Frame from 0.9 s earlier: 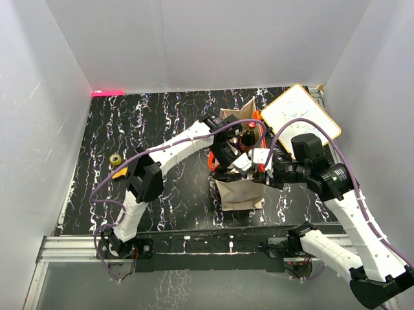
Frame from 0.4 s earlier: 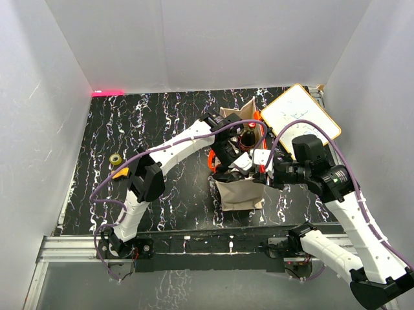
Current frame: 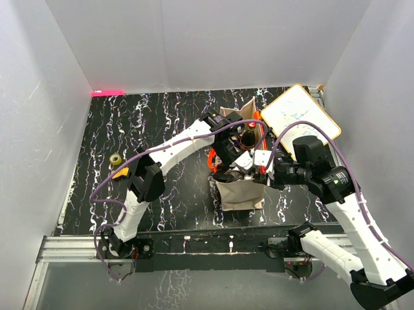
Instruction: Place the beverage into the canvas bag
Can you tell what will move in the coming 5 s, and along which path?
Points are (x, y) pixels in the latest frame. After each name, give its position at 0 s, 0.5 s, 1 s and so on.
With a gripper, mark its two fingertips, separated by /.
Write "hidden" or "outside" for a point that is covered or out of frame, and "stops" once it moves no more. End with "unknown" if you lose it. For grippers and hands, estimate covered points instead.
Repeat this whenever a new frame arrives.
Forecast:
robot's left gripper: (249, 176)/(232, 192) (249, 159)/(235, 178) (237, 113)/(239, 136) (213, 99)/(231, 113) (211, 103)/(229, 116) (212, 98)/(231, 112) (185, 74)/(208, 86) (150, 62)/(175, 70) (148, 53)/(174, 60) (136, 59)/(164, 66) (129, 60)/(157, 65)
robot's right gripper: (253, 180)/(253, 177) (259, 180)/(260, 178) (259, 179)/(260, 177) (257, 172)/(258, 170) (260, 171)/(261, 168) (253, 171)/(261, 150) (244, 120)/(263, 106) (270, 78)/(298, 73) (282, 66)/(313, 61) (285, 65)/(316, 61) (285, 65)/(317, 61)

